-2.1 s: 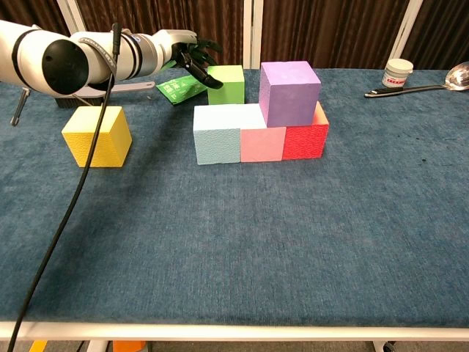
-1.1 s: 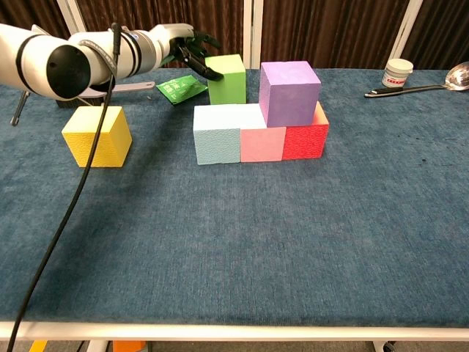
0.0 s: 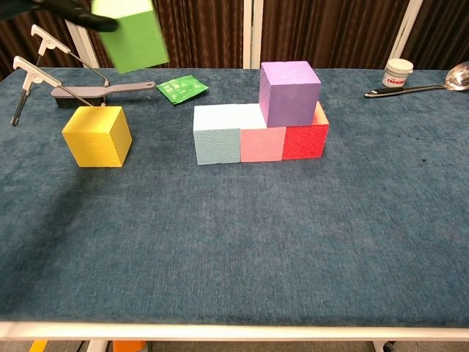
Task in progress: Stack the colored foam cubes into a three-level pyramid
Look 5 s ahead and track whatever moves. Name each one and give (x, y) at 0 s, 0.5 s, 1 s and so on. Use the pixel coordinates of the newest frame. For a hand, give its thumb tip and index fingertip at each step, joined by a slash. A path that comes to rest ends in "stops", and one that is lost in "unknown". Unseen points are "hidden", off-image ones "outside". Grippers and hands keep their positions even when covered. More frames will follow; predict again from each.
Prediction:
green foam cube: (132, 31) (132, 62) (159, 77) (187, 83) (203, 84) (212, 88) (215, 94) (215, 97) stops
left robot hand: (116, 26)/(114, 0) (117, 59)/(121, 12) (147, 72)/(150, 30) (178, 77)/(178, 39) (194, 76)/(193, 41) (204, 81)/(202, 46) (208, 88)/(207, 53) (206, 88)/(206, 52) (168, 62)/(162, 26) (119, 35)/(101, 0) outside

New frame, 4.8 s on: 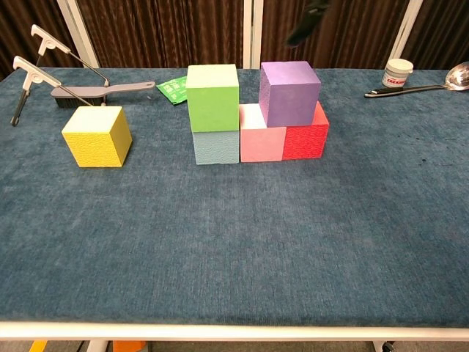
green foam cube: (213, 97) (213, 97) (214, 95) (217, 85) (232, 83) (240, 86) (241, 91) stops
right robot hand: (290, 43)/(271, 0) (218, 100)/(189, 37) (209, 95)/(183, 35) (212, 85)/(183, 24) (229, 81)/(195, 21) (237, 85)/(202, 26) (238, 90)/(203, 31) (237, 93)/(203, 35) (236, 94)/(203, 38) (238, 93)/(204, 40) (232, 88)/(197, 34)

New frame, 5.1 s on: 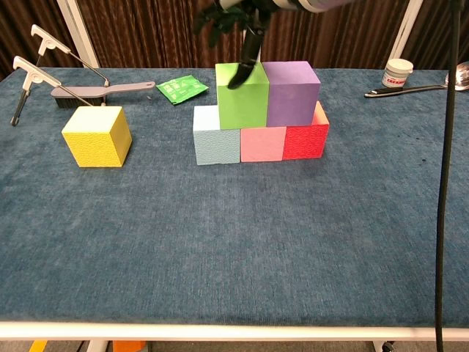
yellow foam cube: (98, 136) (98, 136) (98, 136) (98, 136) (98, 136) (96, 120) (92, 27) (217, 1) (245, 18) (237, 34) (236, 45)
left robot hand: outside outside outside (58, 142)/(59, 65) (90, 152)/(89, 86) (95, 135)/(97, 77) (95, 38)/(88, 0) (217, 0)/(202, 0) (249, 23)/(227, 0) (243, 44)/(224, 0) (242, 55)/(226, 3)
right robot hand: (231, 87)/(196, 32) (160, 80)/(132, 23) (114, 94)/(86, 36) (199, 25)/(172, 0) outside outside outside outside outside outside outside

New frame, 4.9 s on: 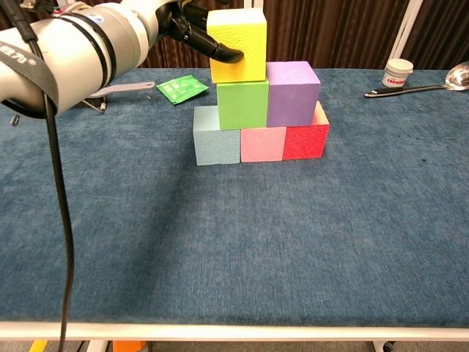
yellow foam cube: (237, 45) (234, 48) (234, 48) (234, 48) (234, 48) (233, 45) (245, 35) (260, 36) (269, 43) stops
left robot hand: (242, 56)/(226, 2) (243, 50)/(224, 6) (117, 47)/(93, 2) outside outside outside outside outside outside outside outside
right robot hand: outside outside outside (310, 9)/(286, 0) (240, 40)/(216, 0) (229, 43)/(205, 0) (240, 31)/(217, 0) (255, 33)/(230, 0) (263, 41)/(237, 0) stops

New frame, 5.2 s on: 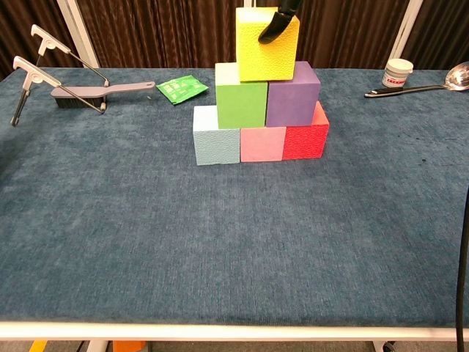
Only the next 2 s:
robot's right hand: (267, 23) (268, 26) (260, 19) outside outside

